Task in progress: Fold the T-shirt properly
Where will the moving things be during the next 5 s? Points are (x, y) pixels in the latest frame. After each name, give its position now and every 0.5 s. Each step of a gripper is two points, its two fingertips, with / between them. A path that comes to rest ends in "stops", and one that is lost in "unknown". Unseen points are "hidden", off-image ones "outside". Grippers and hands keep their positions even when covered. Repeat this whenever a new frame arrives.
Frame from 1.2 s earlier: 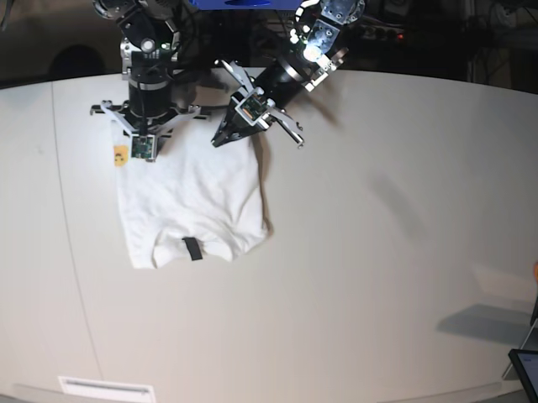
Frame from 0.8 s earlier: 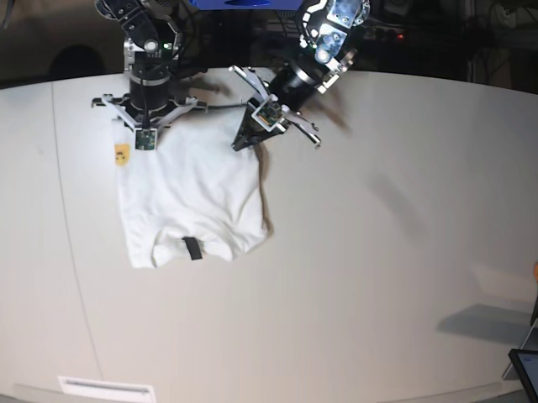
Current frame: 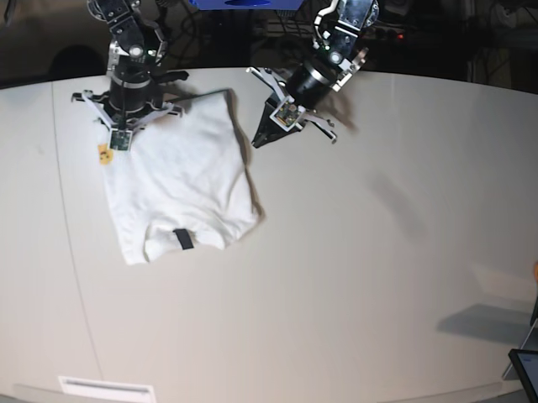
white T-shirt: (177, 176) (182, 175) (187, 178) stops
robot's left gripper: (259, 140)/(258, 140) (248, 153)/(247, 153) (221, 140)/(221, 140) (252, 149)/(252, 149) (254, 149)/(253, 149) (270, 167)/(270, 167) (281, 168)/(281, 168) (292, 74)/(292, 74) (296, 14)/(296, 14) outside (315, 15)/(315, 15)
robot's right gripper: (121, 144)/(121, 144) (142, 138)/(142, 138) (150, 138)/(150, 138) (148, 138)/(148, 138) (121, 139)/(117, 138) (112, 138)/(108, 137) (87, 160)/(87, 160) (110, 90)/(110, 90) (129, 28)/(128, 28) outside (126, 30)/(125, 30)

